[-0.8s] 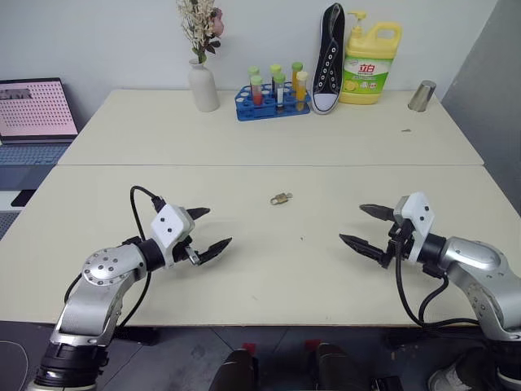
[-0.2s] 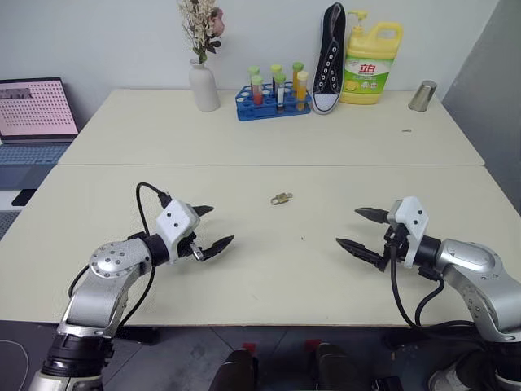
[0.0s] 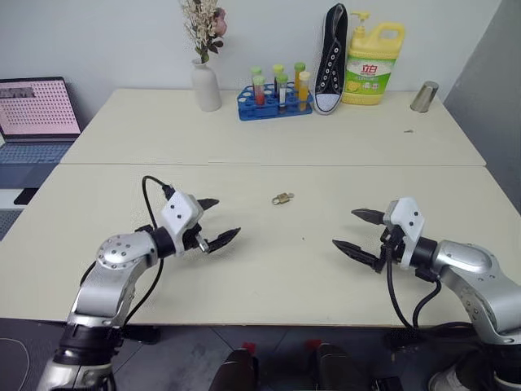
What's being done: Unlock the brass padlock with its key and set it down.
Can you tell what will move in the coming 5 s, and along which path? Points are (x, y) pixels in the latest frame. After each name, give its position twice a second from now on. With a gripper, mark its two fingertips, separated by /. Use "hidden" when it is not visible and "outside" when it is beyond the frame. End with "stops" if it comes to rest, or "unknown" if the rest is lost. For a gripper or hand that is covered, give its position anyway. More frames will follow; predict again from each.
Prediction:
brass padlock: (279, 200) (279, 200) (279, 200) (279, 200) (289, 227) (293, 236) (292, 237) stops
small metal key: (288, 195) (288, 195) (288, 195) (288, 195) (301, 224) (307, 236) (306, 237) stops
left gripper: (219, 201)/(241, 228) (260, 188)/(278, 211) (275, 188)/(293, 209) (283, 194)/(289, 201) (296, 220)/(298, 230) (303, 228)/(301, 241) (302, 228)/(301, 242) (302, 229)/(300, 242) (302, 230)/(300, 243) (302, 232)/(300, 243) (298, 231)/(296, 241)
right gripper: (351, 212)/(332, 240) (338, 213)/(317, 241) (339, 206)/(314, 232) (337, 209)/(314, 236) (348, 217)/(326, 245) (331, 226)/(317, 257) (314, 228)/(302, 251) (307, 232)/(300, 244) (303, 236)/(303, 238) (303, 238)/(303, 240) (298, 237)/(298, 238)

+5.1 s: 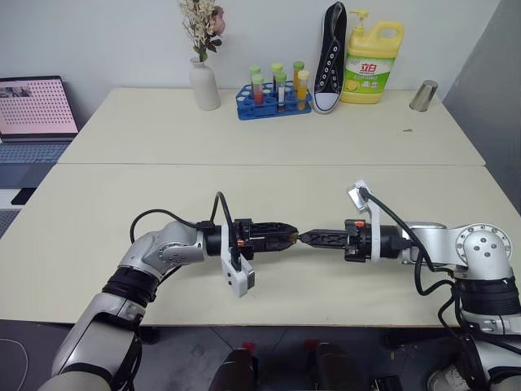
brass padlock: (288, 238) (289, 234) (290, 235) (290, 233) (292, 231) (296, 228) (295, 228) (295, 229) (294, 229) (295, 230) (294, 239)
left gripper: (298, 231)/(296, 241) (298, 226)/(296, 238) (300, 228)/(297, 240) (299, 226)/(296, 239) (286, 223)/(285, 246) (270, 215)/(273, 238) (285, 212)/(286, 217) (291, 224)/(290, 229) (291, 229)/(290, 233) (292, 228)/(290, 232) (268, 238)/(268, 253)
right gripper: (298, 236)/(298, 238) (313, 226)/(304, 246) (297, 223)/(291, 243) (294, 231)/(291, 239) (296, 230)/(294, 237) (300, 228)/(298, 236) (299, 228)/(298, 236) (299, 229)/(297, 237) (299, 230)/(297, 238) (299, 230)/(297, 239) (299, 240)/(297, 249)

